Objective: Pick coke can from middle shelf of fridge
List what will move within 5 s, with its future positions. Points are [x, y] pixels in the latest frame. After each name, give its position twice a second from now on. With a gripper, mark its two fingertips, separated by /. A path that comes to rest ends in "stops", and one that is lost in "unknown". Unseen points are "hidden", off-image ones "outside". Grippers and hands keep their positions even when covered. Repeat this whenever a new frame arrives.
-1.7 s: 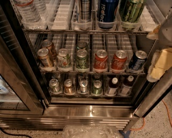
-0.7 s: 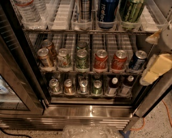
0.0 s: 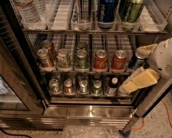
robot gripper: [121, 90]/[138, 50] [104, 98]/[127, 61] [95, 98]/[122, 64] [90, 95]/[120, 62] [88, 93]/[119, 62] [91, 91]/[123, 67] [94, 91]/[129, 70] [94, 92]/[130, 68] [92, 91]/[127, 66] [92, 89]/[128, 67] [92, 87]/[128, 68]

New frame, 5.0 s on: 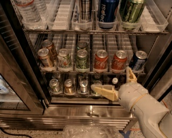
robot gripper: [92, 87]/[128, 68] [95, 83]/[130, 71] [96, 81]/[132, 72] [98, 80]/[133, 71] [102, 77]/[137, 69] [102, 76]/[136, 68] [101, 76]/[136, 68] [99, 77]/[134, 69] [98, 77]/[134, 71] [99, 78]/[135, 73] [106, 75]/[129, 73]

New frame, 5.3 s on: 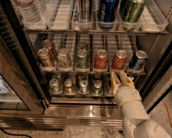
robot gripper: [113, 73]/[121, 73] [107, 75]/[126, 72] [105, 73]/[128, 70] [104, 70]/[127, 68] [104, 68]/[126, 65] [106, 65]/[126, 64] [107, 63]/[126, 62] [107, 61]/[126, 60] [108, 58]/[126, 58] [108, 57]/[126, 57] [110, 57]/[126, 57]

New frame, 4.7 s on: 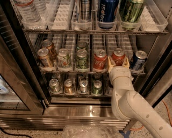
red coke can: [118, 59] [118, 59] [119, 58] [119, 56] [120, 53] [125, 57] [126, 61] [108, 58] [98, 57] [96, 60] [94, 69]
robot gripper: [109, 57]/[126, 57] [110, 57]/[126, 57] [110, 56]/[126, 56] [111, 54]/[128, 54] [111, 52]/[130, 51] [116, 57]/[135, 52] [117, 61]/[135, 55] [99, 59]/[116, 52] [88, 58]/[105, 51] [87, 61]/[104, 54] [85, 72]/[101, 62]

